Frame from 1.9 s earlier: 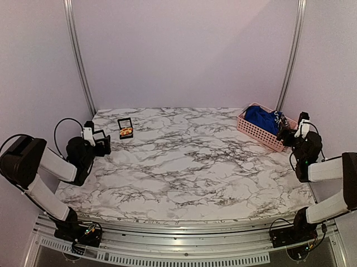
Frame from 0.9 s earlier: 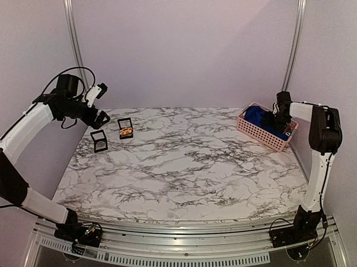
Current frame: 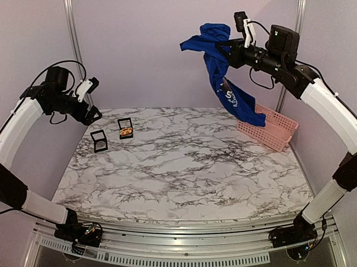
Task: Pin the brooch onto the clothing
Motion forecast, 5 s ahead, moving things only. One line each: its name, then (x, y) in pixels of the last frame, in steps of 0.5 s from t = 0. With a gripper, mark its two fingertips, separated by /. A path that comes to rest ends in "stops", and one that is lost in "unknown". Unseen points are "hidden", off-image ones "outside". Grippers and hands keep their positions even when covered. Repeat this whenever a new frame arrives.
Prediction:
blue printed T-shirt: (226, 75) (166, 144) (166, 162) (168, 169) (168, 169) (165, 168) (159, 137) (149, 91) (141, 129) (167, 166) (182, 177)
robot's left gripper: (87, 105)/(101, 117) (87, 110)/(101, 121) (126, 154)/(132, 168) (131, 187)/(132, 202) (130, 195)/(130, 195) (123, 169)/(123, 169) (107, 107)/(107, 107) (50, 29)/(50, 29) (80, 42)/(80, 42) (209, 155)/(208, 155) (203, 165)/(195, 195)
robot's right gripper: (217, 44)/(218, 44) (183, 86)/(183, 86) (227, 120)/(242, 123) (201, 130)/(215, 128) (183, 130)/(196, 127) (189, 137)/(192, 136) (198, 115)/(198, 115) (228, 31)/(228, 31) (203, 58)/(203, 58) (225, 91)/(229, 92) (238, 108)/(252, 111)

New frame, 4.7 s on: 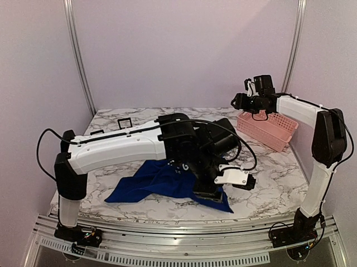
blue printed T-shirt: (178, 179) (184, 176) (189, 172) (189, 170) (193, 168) (194, 168) (194, 168) (181, 122) (186, 127) (186, 103) (191, 65)
robot's left gripper: (224, 182)/(219, 200) (157, 150)/(156, 172) (112, 193)/(112, 209) (113, 193)/(113, 205) (117, 194)/(118, 204) (121, 199)/(121, 200) (118, 191)/(118, 191) (97, 87)/(97, 87) (92, 75)/(92, 75) (118, 52)/(119, 52) (111, 40)/(111, 41)
robot's right gripper: (231, 102)/(242, 106) (226, 132)/(240, 133) (217, 189)/(231, 188) (216, 167)/(224, 166) (228, 168)/(241, 166) (238, 197)/(255, 198) (236, 201)/(236, 201) (260, 66)/(260, 66) (273, 43)/(274, 43) (241, 28)/(241, 28) (264, 0)/(264, 0)

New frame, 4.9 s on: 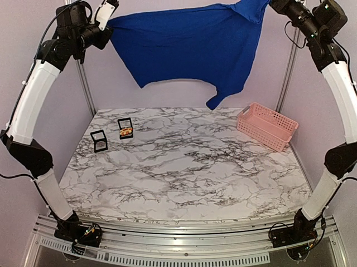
blue printed T-shirt: (192, 46) (187, 124) (186, 152) (188, 161) (186, 166) (184, 167) (185, 167) (189, 168) (191, 172) stops
robot's left gripper: (106, 28)/(106, 28) (122, 137)/(122, 138) (116, 168)/(116, 168) (113, 186)/(113, 186) (106, 188)/(103, 206) (127, 154)/(131, 169) (131, 159)/(135, 172) (129, 159)/(135, 173) (124, 167)/(128, 182) (128, 149)/(133, 160) (137, 139)/(141, 145)
robot's right gripper: outside (237, 127)/(237, 127) (240, 172)/(240, 172) (254, 202)/(254, 202) (249, 182)/(262, 185) (230, 156)/(241, 156) (227, 170)/(236, 168) (253, 171)/(263, 171) (268, 169)/(279, 171) (244, 137)/(249, 137) (230, 146)/(230, 146)

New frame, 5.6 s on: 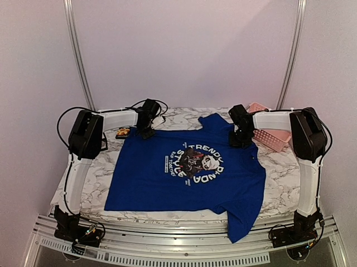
blue printed T-shirt: (189, 171) (189, 171) (189, 171) (188, 162) (186, 161) (186, 161) (186, 161) (185, 160) (185, 160) (185, 160) (184, 164)
robot's left gripper: (142, 127)/(146, 134) (146, 122)/(151, 132) (169, 169)/(169, 183) (167, 164)/(167, 178) (162, 159)/(162, 175) (133, 168)/(133, 184) (125, 176)/(125, 192) stops
robot's right gripper: (237, 145)/(237, 145) (230, 135)/(231, 135) (238, 182)/(239, 182) (236, 160)/(236, 160) (226, 147)/(230, 146) (221, 192)/(226, 189) (218, 185)/(225, 182) (216, 180)/(221, 177) (211, 173)/(216, 170) (216, 172)/(216, 172) (205, 182)/(205, 181)

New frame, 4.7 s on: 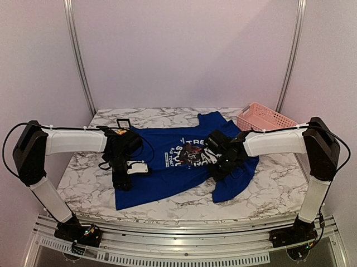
blue printed T-shirt: (185, 160) (182, 168) (184, 169) (184, 168) (184, 167) (184, 166) (185, 168) (186, 170) stops
robot's left gripper: (125, 175)/(126, 191) (127, 173)/(128, 188) (123, 177)/(124, 192) (122, 176)/(123, 191) (123, 175)/(123, 190) (129, 168)/(131, 183) (144, 149)/(149, 163) (141, 149)/(147, 163) (123, 150)/(129, 164) (118, 123)/(128, 133) (116, 126)/(120, 135)
robot's right gripper: (215, 175)/(215, 175) (204, 191)/(205, 190) (216, 181)/(224, 179) (244, 184)/(244, 184) (259, 171)/(260, 171) (230, 178)/(230, 178) (234, 221)/(234, 221) (231, 191)/(231, 191) (240, 139)/(240, 139) (248, 144)/(248, 144) (236, 136)/(241, 136)

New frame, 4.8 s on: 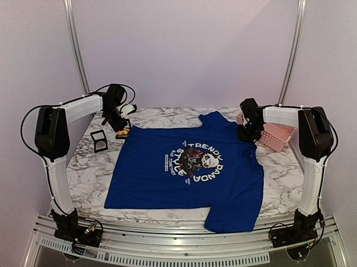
orange and yellow brooch: (123, 132) hidden hidden (124, 131) (124, 131) (124, 129) (126, 124) (128, 118) (131, 118) (137, 124) (170, 130)
robot's left gripper: (115, 121)/(122, 130) (119, 131)/(120, 138) (120, 132)/(120, 138) (120, 128)/(121, 134) (121, 131)/(122, 136) (122, 134)/(122, 134) (120, 129)/(120, 129) (117, 119)/(117, 119) (119, 122)/(119, 122) (125, 128)/(125, 128) (162, 133)/(162, 133)
robot's right gripper: (242, 140)/(244, 140) (226, 132)/(234, 132) (224, 131)/(232, 130) (223, 130)/(231, 130) (223, 131)/(231, 130) (222, 132)/(230, 131) (221, 133)/(229, 132) (211, 126)/(221, 124) (190, 128)/(198, 116) (181, 134)/(180, 114) (181, 138)/(177, 119)

